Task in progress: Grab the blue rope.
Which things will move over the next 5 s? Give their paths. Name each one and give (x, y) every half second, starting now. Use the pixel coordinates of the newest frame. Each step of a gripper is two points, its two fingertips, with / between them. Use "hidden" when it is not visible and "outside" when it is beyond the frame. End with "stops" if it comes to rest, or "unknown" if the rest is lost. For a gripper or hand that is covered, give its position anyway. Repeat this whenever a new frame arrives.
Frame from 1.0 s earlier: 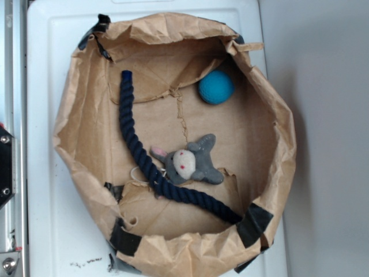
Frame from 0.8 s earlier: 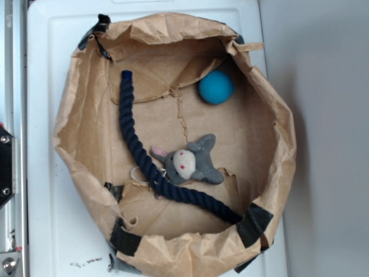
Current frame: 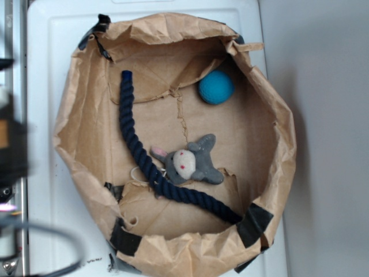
black robot gripper: outside (161, 199)/(164, 118) (176, 199)/(184, 115) (182, 199)/(192, 113) (183, 194)/(192, 114) (171, 204)/(182, 135) (186, 216)/(196, 162) (192, 219)/(201, 162) (193, 219)/(202, 162) (208, 214)/(221, 164) (202, 212)/(218, 166)

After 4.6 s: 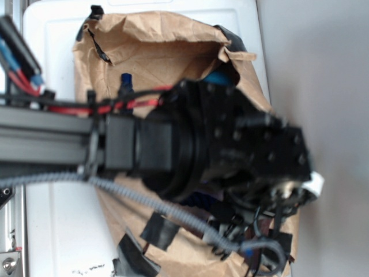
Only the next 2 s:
black robot gripper: (210, 214)/(225, 164) (200, 212)/(216, 166) (194, 210)/(210, 171) (197, 208)/(208, 179) (199, 207)/(206, 188)

